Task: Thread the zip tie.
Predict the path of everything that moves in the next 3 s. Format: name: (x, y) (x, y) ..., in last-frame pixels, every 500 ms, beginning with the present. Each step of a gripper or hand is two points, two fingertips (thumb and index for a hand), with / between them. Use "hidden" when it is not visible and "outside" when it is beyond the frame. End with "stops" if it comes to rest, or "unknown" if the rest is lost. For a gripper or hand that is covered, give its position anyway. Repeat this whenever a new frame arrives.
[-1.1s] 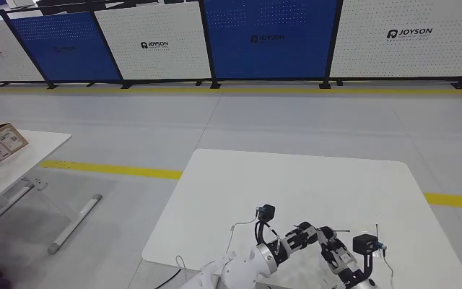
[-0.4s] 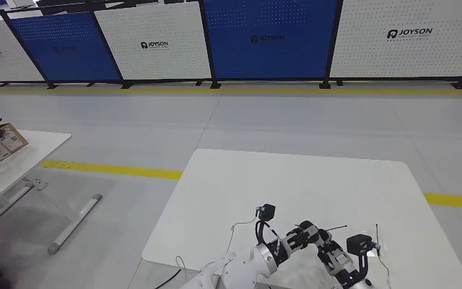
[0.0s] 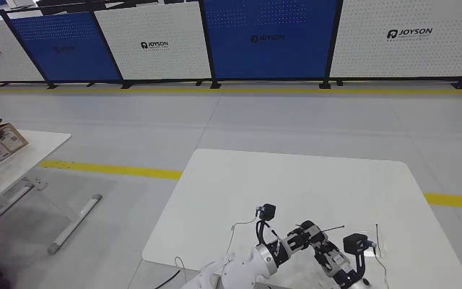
black zip tie: (320, 230) (314, 229) (309, 230) (308, 230) (308, 225) (295, 216) (279, 210)
hand on the left: (316, 231)/(318, 230) (314, 231)/(316, 229) (312, 232)/(314, 230) (311, 232)/(313, 231) (308, 228)/(311, 226) (300, 218)/(302, 218) (282, 212)/(284, 211)
hand on the right: (312, 233)/(313, 231) (311, 233)/(312, 231) (311, 233)/(312, 232) (310, 234)/(312, 233) (309, 234)/(315, 234) (308, 236)/(325, 235) (319, 236)/(339, 236)
robot's left gripper: (320, 225)/(320, 225) (320, 224)/(320, 224) (319, 225)/(319, 225) (319, 226)/(319, 226) (315, 222)/(316, 222) (300, 208)/(300, 208) (283, 204)/(284, 204)
robot's right gripper: (308, 232)/(309, 232) (309, 234)/(309, 234) (308, 233)/(309, 233) (308, 233)/(308, 233) (308, 233)/(309, 232) (307, 236)/(329, 228) (319, 236)/(343, 229)

